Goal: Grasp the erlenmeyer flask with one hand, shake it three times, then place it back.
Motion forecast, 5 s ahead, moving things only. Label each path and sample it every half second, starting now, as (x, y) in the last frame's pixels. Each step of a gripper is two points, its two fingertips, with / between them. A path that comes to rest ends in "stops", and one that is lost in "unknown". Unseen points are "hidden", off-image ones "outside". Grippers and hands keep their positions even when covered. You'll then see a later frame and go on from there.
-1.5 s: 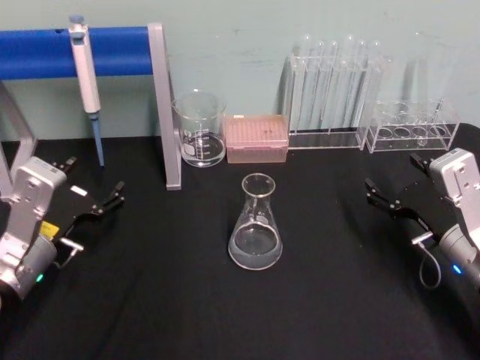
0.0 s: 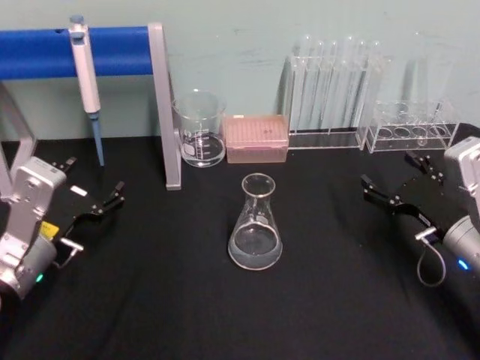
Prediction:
glass erlenmeyer flask: (256, 225) (256, 225) (256, 225) (256, 225) (256, 225) (256, 225) (256, 225) (256, 225) (259, 217) (262, 200) (275, 145)
robot's right gripper: (368, 180)/(410, 157) (333, 198)/(367, 172) (289, 218)/(318, 186) (258, 216)/(285, 182) (246, 214)/(274, 180) (239, 211)/(267, 178) (238, 211)/(266, 178) (241, 208)/(263, 181) (246, 202)/(259, 187) (252, 176)/(266, 161) (267, 117)/(283, 104)

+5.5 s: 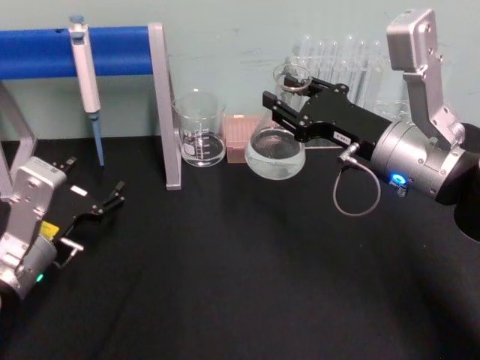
glass erlenmeyer flask: (279, 126) (279, 128) (277, 132) (257, 148) (226, 176) (214, 191) (220, 187) (249, 161) (288, 134) (298, 127) (275, 142)
robot's right gripper: (271, 98)/(289, 84) (271, 102)/(289, 88) (271, 103)/(288, 90) (247, 119)/(264, 104) (210, 150)/(224, 131) (193, 178)/(204, 156) (195, 178)/(207, 156) (239, 131)/(255, 115) (284, 102)/(301, 89) (296, 97)/(313, 85) (268, 113)/(284, 99)

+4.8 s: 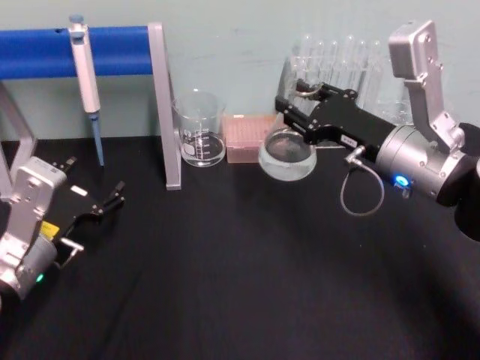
glass erlenmeyer flask: (291, 129) (252, 163) (222, 202) (215, 214) (221, 204) (249, 166) (275, 143) (290, 136) (287, 137) (262, 155) (244, 175)
robot's right gripper: (283, 103)/(300, 90) (242, 135)/(258, 119) (208, 176)/(221, 156) (195, 196)/(206, 174) (201, 186)/(213, 165) (238, 138)/(254, 122) (270, 112)/(289, 99) (289, 106)/(308, 95) (279, 109)/(298, 98) (252, 127)/(270, 113) (232, 149)/(247, 132)

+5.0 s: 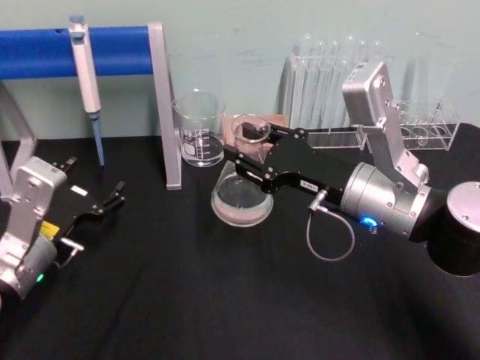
glass erlenmeyer flask: (244, 175) (243, 189) (242, 201) (243, 207) (243, 213) (243, 219) (245, 224) (245, 227) stops
robot's right gripper: (232, 149)/(247, 132) (228, 165)/(243, 148) (228, 179)/(242, 162) (231, 187)/(245, 171) (233, 192)/(247, 176) (231, 196)/(245, 180) (233, 201)/(247, 186) (233, 204)/(246, 190) (234, 206)/(247, 192) (233, 207)/(248, 191) (227, 215)/(254, 184)

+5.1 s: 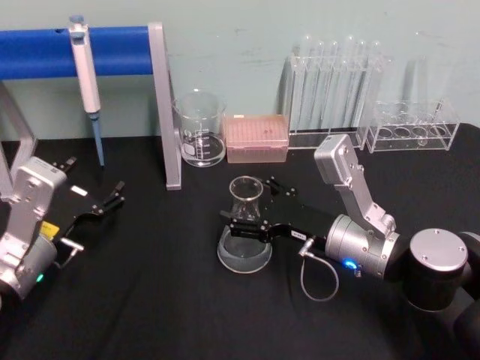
robot's right gripper: (227, 216)/(255, 183) (234, 214)/(262, 181) (265, 222)/(292, 186) (300, 185)/(334, 157) (331, 152)/(374, 137) (332, 166)/(374, 153) (326, 183)/(366, 169) (323, 191)/(363, 176) stops

